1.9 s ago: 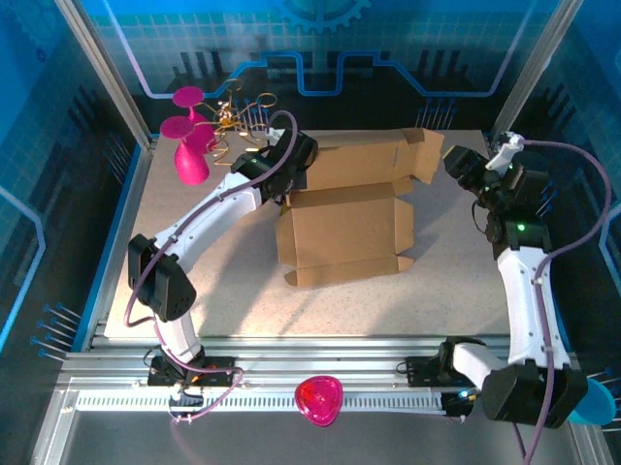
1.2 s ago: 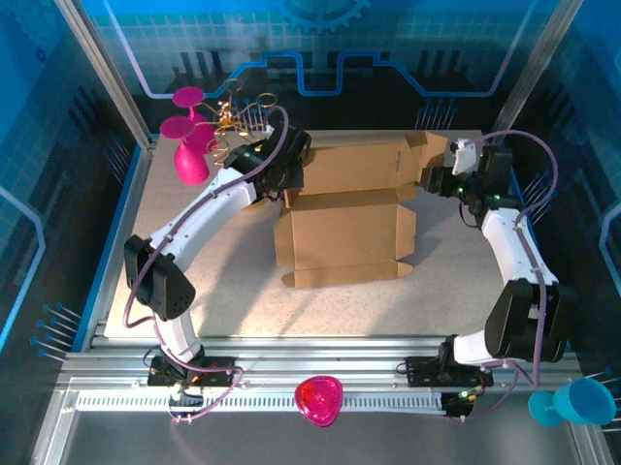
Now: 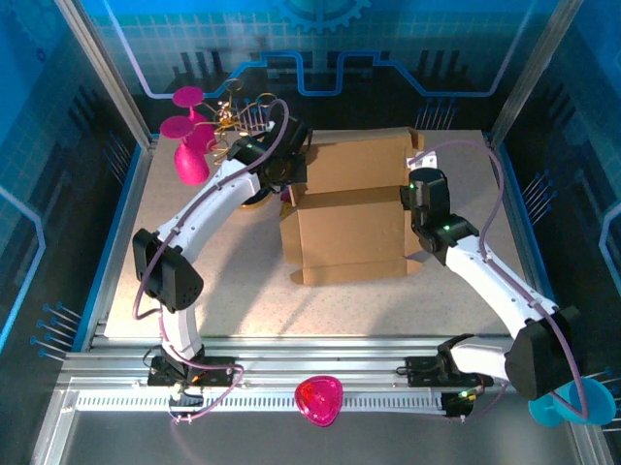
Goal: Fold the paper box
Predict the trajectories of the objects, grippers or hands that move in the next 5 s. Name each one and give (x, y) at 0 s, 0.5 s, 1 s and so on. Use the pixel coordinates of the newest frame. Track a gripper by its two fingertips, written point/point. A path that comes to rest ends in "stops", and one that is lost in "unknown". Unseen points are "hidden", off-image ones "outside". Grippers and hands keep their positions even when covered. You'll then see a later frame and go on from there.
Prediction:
robot's left gripper: (289, 173)/(290, 173) (281, 177)/(282, 177) (277, 168)/(278, 168) (279, 168)/(280, 168) (279, 168)/(281, 168) (279, 168)/(281, 168) (281, 169)/(282, 169) (284, 170)/(285, 170) stops
robot's right gripper: (423, 178)/(425, 178) (412, 132)/(437, 126) (453, 130)/(457, 131) (437, 146)/(436, 149) (428, 150)/(428, 152) (410, 161)/(412, 162) (399, 164)/(406, 162) (392, 162)/(404, 159) (394, 159)/(401, 157) (399, 157)/(402, 156) (395, 150)/(401, 148)

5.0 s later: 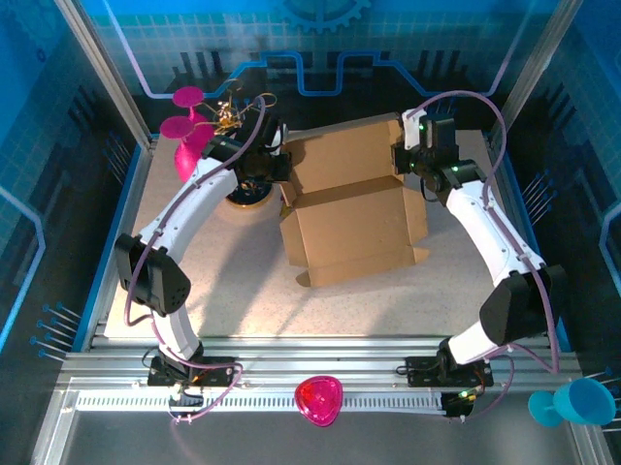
brown cardboard box: (349, 201) (352, 199) (356, 202) (357, 206) (358, 210) (363, 211) (369, 211) (372, 214) (370, 213) (367, 212) (372, 215)
robot's left gripper: (284, 173)/(285, 173) (289, 171)/(290, 171) (292, 170)/(293, 170) (292, 172)/(293, 172) (292, 173)/(295, 173) (285, 174)/(303, 175) (282, 189)/(302, 187) (299, 187)/(319, 185) (312, 180)/(312, 180) stops
robot's right gripper: (396, 150)/(401, 149) (408, 149)/(408, 149) (413, 151)/(414, 151) (415, 155)/(415, 155) (414, 161)/(414, 161) (418, 166)/(418, 166) (428, 168)/(428, 168) (428, 170)/(429, 170) stops

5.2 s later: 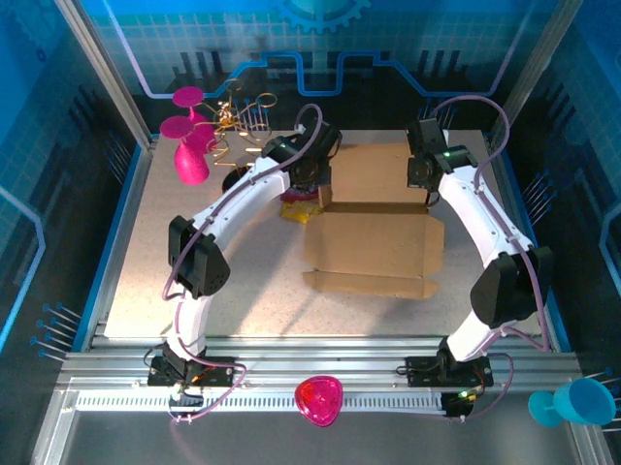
brown cardboard box: (375, 218) (399, 220) (400, 226) (399, 229) (396, 229) (398, 225) (395, 219) (369, 215) (352, 227) (341, 215) (340, 215)
robot's left gripper: (306, 175)/(318, 175) (300, 189)/(322, 182) (317, 272)/(337, 255) (337, 272)/(355, 254) (344, 267)/(357, 254) (352, 246)/(352, 246) (333, 231)/(333, 231) (313, 198)/(313, 198) (314, 190)/(314, 190) (315, 186)/(316, 186) (316, 183)/(316, 183)
robot's right gripper: (431, 176)/(432, 176) (465, 196)/(466, 196) (471, 231)/(472, 232) (462, 238)/(462, 238) (459, 240)/(459, 240) (453, 236)/(462, 245) (446, 206)/(467, 229) (428, 179)/(451, 189) (387, 172)/(409, 157) (377, 171)/(397, 152) (376, 168)/(381, 163)

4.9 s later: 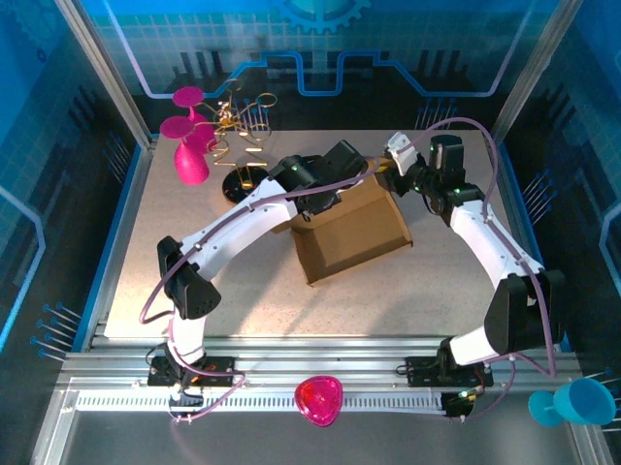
brown cardboard box: (341, 215) (340, 215) (341, 218) (340, 219) (340, 219) (340, 220) (343, 220) (347, 220) (349, 225) (352, 234) (356, 245)
robot's left gripper: (316, 183)/(316, 183) (312, 163)/(325, 184) (227, 195)/(260, 200) (244, 237)/(265, 237) (255, 218)/(278, 221) (264, 200)/(280, 202) (279, 195)/(284, 196) (288, 199)/(288, 199) (295, 203)/(295, 203) (299, 215)/(299, 215) (300, 229)/(300, 229)
robot's right gripper: (375, 170)/(383, 161) (380, 169)/(380, 169) (393, 181)/(393, 180) (393, 183)/(393, 183) (392, 184)/(393, 183) (392, 186)/(392, 185) (389, 186)/(389, 185) (394, 192)/(394, 192) (399, 196)/(400, 196) (401, 204)/(404, 204) (401, 220)/(408, 220)

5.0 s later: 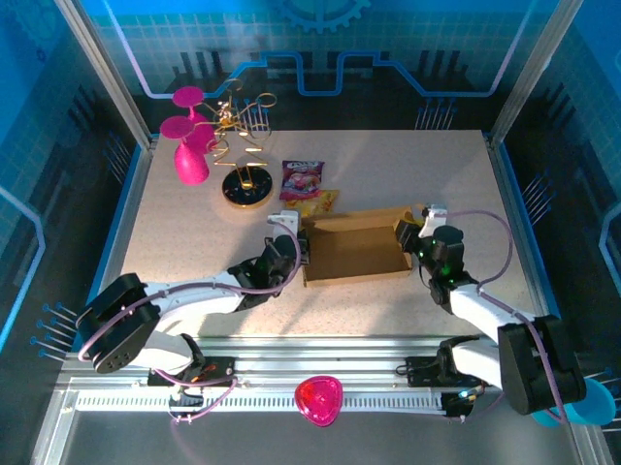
robot's left gripper: (300, 229)/(300, 229) (301, 237)/(301, 237) (301, 237)/(301, 237) (301, 238)/(301, 238) (298, 239)/(303, 240) (266, 257)/(284, 256) (262, 262)/(279, 251) (297, 263)/(311, 255) (307, 259)/(317, 253) (295, 261)/(307, 253) (308, 261)/(311, 258)
robot's right gripper: (401, 220)/(408, 220) (410, 229)/(425, 232) (426, 231)/(437, 241) (378, 223)/(384, 239) (373, 232)/(373, 234) (375, 239)/(375, 239) (380, 259)/(380, 260) (384, 277)/(384, 277) stops

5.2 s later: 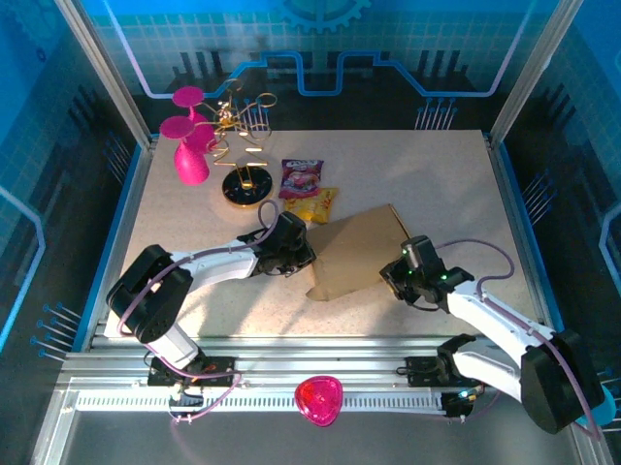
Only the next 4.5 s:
brown cardboard box: (358, 252) (350, 259) (341, 263) (334, 260) (334, 257) (332, 253) (329, 244) (327, 231) stops
robot's left gripper: (309, 260)/(311, 259) (301, 267)/(302, 266) (287, 261)/(288, 261) (284, 258)/(284, 258) (282, 255)/(283, 255) (281, 253)/(281, 253) (258, 242)/(273, 231) (247, 256)/(258, 233) (259, 257)/(259, 228) (271, 254)/(268, 225)
robot's right gripper: (383, 275)/(389, 283) (404, 218)/(428, 234) (387, 237)/(406, 254) (373, 237)/(385, 254) (379, 237)/(393, 254) (359, 243)/(369, 258) (355, 234)/(360, 247) (358, 217)/(360, 234) (358, 216)/(360, 235) (354, 219)/(356, 237)

